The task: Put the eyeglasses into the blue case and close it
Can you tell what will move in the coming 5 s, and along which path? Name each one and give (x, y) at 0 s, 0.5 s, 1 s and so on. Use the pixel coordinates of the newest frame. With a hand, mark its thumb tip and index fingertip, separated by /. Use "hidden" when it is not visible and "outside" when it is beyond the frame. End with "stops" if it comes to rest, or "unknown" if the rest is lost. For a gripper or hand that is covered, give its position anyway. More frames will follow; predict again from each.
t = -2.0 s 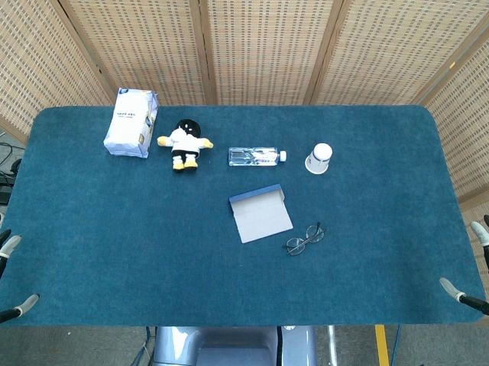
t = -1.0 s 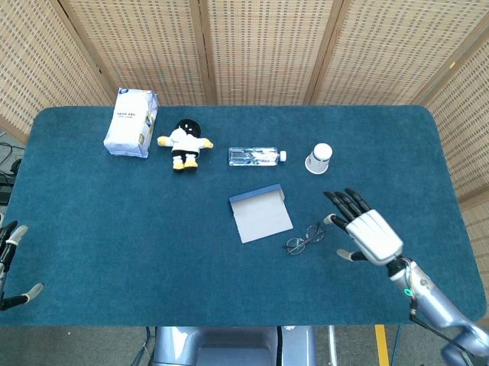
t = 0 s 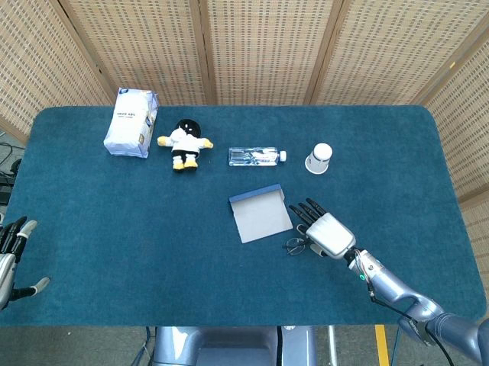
thin-framed eyeglasses: (305, 239) (305, 239) (305, 239) (304, 239) (301, 237) (284, 220) (268, 215) (262, 210) (258, 203) stops
left robot hand: (49, 278)/(36, 222) (50, 279)/(38, 223) (49, 279)/(37, 222) (50, 278)/(37, 222) (49, 278)/(36, 222) (47, 277)/(34, 220) (42, 273)/(26, 216) (41, 272)/(25, 215) (40, 270)/(23, 214) stops
right robot hand: (308, 242)/(300, 231) (307, 242)/(300, 233) (306, 241)/(300, 233) (305, 240)/(300, 234) (303, 239)/(299, 233) (287, 223)/(283, 215) (270, 217)/(263, 209) (264, 212)/(257, 204) (260, 205)/(253, 198) (257, 206)/(249, 199) (259, 207)/(249, 198)

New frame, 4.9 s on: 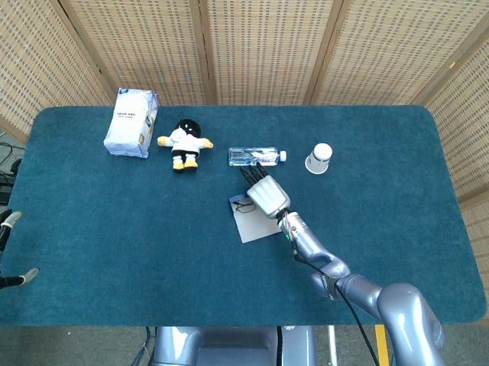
thin-framed eyeglasses: (255, 202) (256, 202) (256, 202) (256, 202) (256, 202) (256, 202) (256, 202) (255, 198) (253, 193) stops
blue glasses case: (261, 213) (261, 213) (261, 213) (261, 213) (261, 213) (260, 213) (260, 212) (259, 210) (256, 202) (255, 198) (255, 196)
right robot hand: (258, 204)/(251, 197) (262, 217)/(243, 203) (264, 229)/(241, 213) (264, 233)/(244, 218) (264, 233)/(245, 218) (265, 233)/(245, 219) (266, 234)/(246, 219) (265, 229)/(245, 213) (265, 219)/(246, 203) (264, 214)/(248, 198) (265, 211)/(252, 197)

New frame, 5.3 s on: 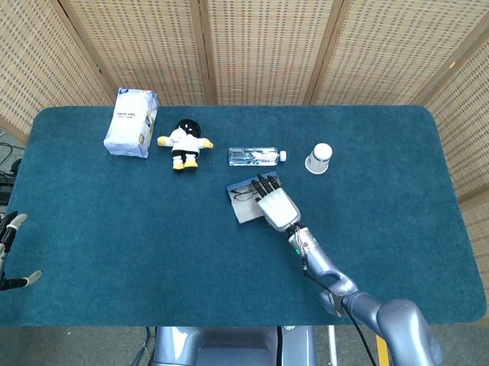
thin-framed eyeglasses: (253, 191) (262, 204) (274, 233) (275, 238) hidden hidden hidden hidden hidden hidden hidden
blue glasses case: (256, 197) (265, 210) (275, 235) stops
right robot hand: (267, 213)/(256, 199) (276, 227)/(264, 213) (287, 247)/(274, 234) (285, 245)/(275, 234) (278, 239)/(266, 226) (274, 236)/(257, 217) (276, 237)/(251, 211) (284, 245)/(252, 213) (290, 252)/(254, 220) (286, 249)/(255, 216) (283, 245)/(264, 221)

